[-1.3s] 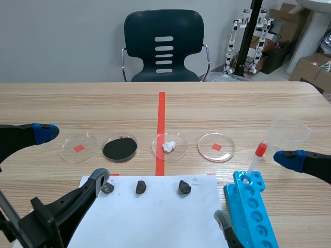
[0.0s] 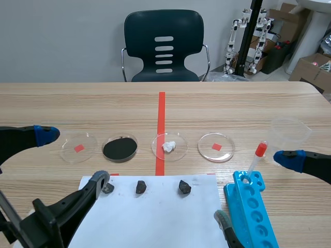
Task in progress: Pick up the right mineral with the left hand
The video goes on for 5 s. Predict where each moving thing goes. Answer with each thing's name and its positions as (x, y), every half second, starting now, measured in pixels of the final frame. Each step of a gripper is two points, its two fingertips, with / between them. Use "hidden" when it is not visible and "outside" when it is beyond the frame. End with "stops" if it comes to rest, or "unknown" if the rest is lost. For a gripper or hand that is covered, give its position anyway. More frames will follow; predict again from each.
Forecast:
robot's left gripper: (54, 135)/(98, 169) (93, 138)/(136, 162) (156, 149)/(195, 172) (155, 156)/(197, 168) (157, 169)/(197, 184) (156, 166)/(194, 183) (157, 171)/(196, 186) (159, 175)/(197, 189) (168, 176)/(190, 184) (173, 182)/(183, 185) (176, 180)/(182, 182)

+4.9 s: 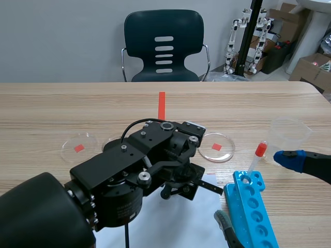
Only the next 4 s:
dark mineral rock: hidden hidden hidden (103, 109) (98, 125) (86, 153) (81, 165) stops
robot's left gripper: (176, 180)/(182, 182) (182, 160)/(188, 162) (145, 128)/(152, 130) (96, 102)/(104, 103) (94, 124)/(100, 128) (75, 148)/(82, 153) (75, 161)/(82, 166) stops

